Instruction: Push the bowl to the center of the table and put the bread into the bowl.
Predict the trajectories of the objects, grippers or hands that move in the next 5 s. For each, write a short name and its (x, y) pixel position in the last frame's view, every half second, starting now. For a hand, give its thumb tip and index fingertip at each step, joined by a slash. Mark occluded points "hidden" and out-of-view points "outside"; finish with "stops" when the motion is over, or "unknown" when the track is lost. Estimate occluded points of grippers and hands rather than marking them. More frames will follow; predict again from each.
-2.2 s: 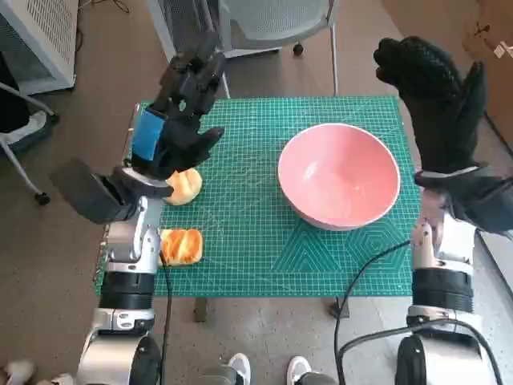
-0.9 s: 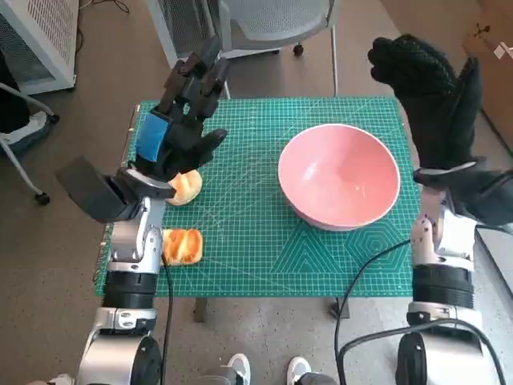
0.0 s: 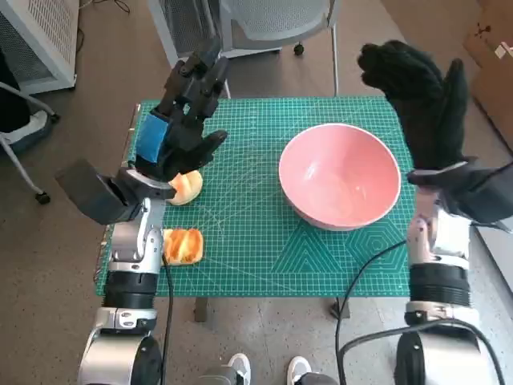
pink bowl: (339, 177) (339, 177) (339, 177) (337, 178) (335, 178) (316, 182) (293, 188) (276, 195) stops
hand on the left: (226, 133)/(225, 59) (226, 133)/(226, 59) (225, 134)/(224, 59) (220, 137)/(219, 62) (214, 141)/(213, 64) (204, 149)/(200, 72) (186, 156)/(176, 80) (175, 162)/(159, 86) (167, 163)/(148, 88) (163, 169)/(143, 92) (168, 205)/(155, 116)
hand on the right: (458, 60)/(387, 43) (478, 75)/(417, 61) (497, 91)/(447, 82) (471, 106)/(427, 101) (446, 121)/(407, 120) (411, 126)/(375, 128) (384, 123)/(348, 125) (364, 115)/(328, 119) (387, 83)/(339, 80) (424, 56)/(360, 42) (463, 71)/(383, 43)

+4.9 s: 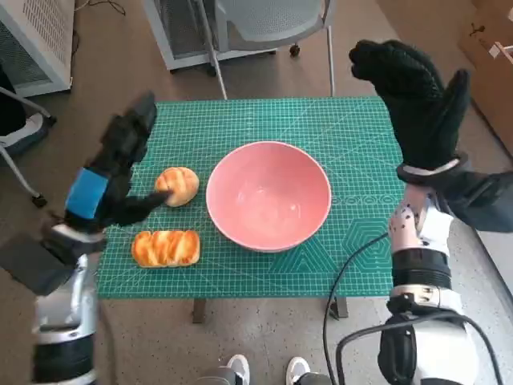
long ridged bread: (169, 247) (169, 247) (170, 247) (170, 246) (171, 245) (169, 246) (168, 246) (168, 230) (183, 202) (232, 173) (275, 172)
hand on the left: (171, 192)/(152, 104) (159, 253)/(167, 164) (160, 256)/(170, 182) (161, 259)/(173, 199) (163, 261)/(176, 216) (163, 263)/(178, 219) (163, 264)/(180, 223) (158, 250)/(183, 207) (168, 223)/(201, 177) (215, 193)/(253, 149) (255, 188)/(295, 152)
hand on the right: (463, 71)/(383, 43) (463, 74)/(384, 47) (460, 74)/(382, 48) (456, 75)/(379, 50) (453, 75)/(377, 51) (455, 77)/(379, 52) (458, 78)/(380, 54) (457, 79)/(380, 55) (455, 80)/(379, 57) (456, 84)/(379, 60) (465, 91)/(382, 64)

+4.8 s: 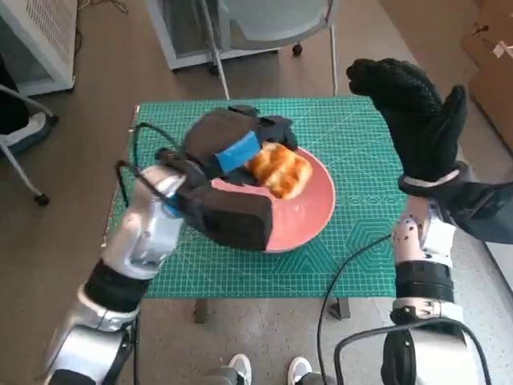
long ridged bread: (273, 167) (278, 180) (275, 183) (266, 200) (266, 204) (274, 198) (279, 195) stops
hand on the left: (253, 184)/(294, 146) (258, 194)/(297, 162) (257, 195)/(297, 153) (260, 197)/(298, 136) (234, 183)/(262, 105) (192, 177)/(207, 93) (172, 194)/(186, 117) (173, 201)/(191, 133) (178, 200)/(193, 144) (177, 200)/(189, 156) (176, 200)/(187, 167)
hand on the right: (459, 87)/(380, 61) (474, 99)/(386, 68) (473, 99)/(388, 68) (470, 98)/(387, 69) (470, 97)/(387, 69) (468, 97)/(387, 70) (464, 96)/(384, 71) (464, 95)/(384, 71) (468, 95)/(386, 70) (475, 95)/(390, 68) (479, 96)/(392, 67)

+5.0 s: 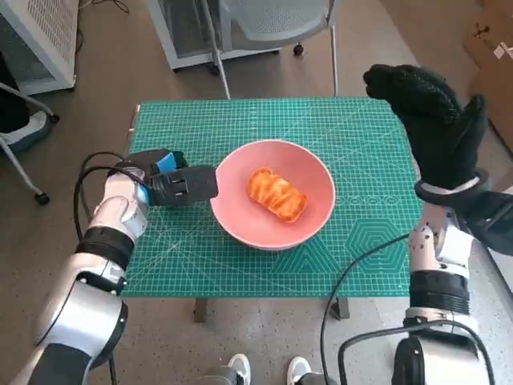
round bread bun: hidden hidden (189, 132) (246, 149) (280, 165) (280, 179) (275, 193) (262, 203) (259, 211) (267, 217) (267, 217)
hand on the left: (176, 200)/(187, 167) (175, 187)/(186, 153) (178, 149)/(205, 115) (232, 165)/(266, 130) (265, 181)/(303, 146) (266, 195)/(304, 160) (267, 199)/(310, 146) (275, 194)/(317, 129) (270, 156)/(274, 82) (216, 96)/(192, 16) (218, 108)/(198, 25)
hand on the right: (479, 96)/(392, 67) (475, 96)/(390, 69) (475, 95)/(390, 68) (472, 96)/(387, 69) (473, 99)/(386, 70) (480, 103)/(390, 71) (482, 102)/(393, 71) (481, 100)/(393, 71) (497, 81)/(408, 51) (511, 51)/(424, 21) (507, 47)/(422, 20)

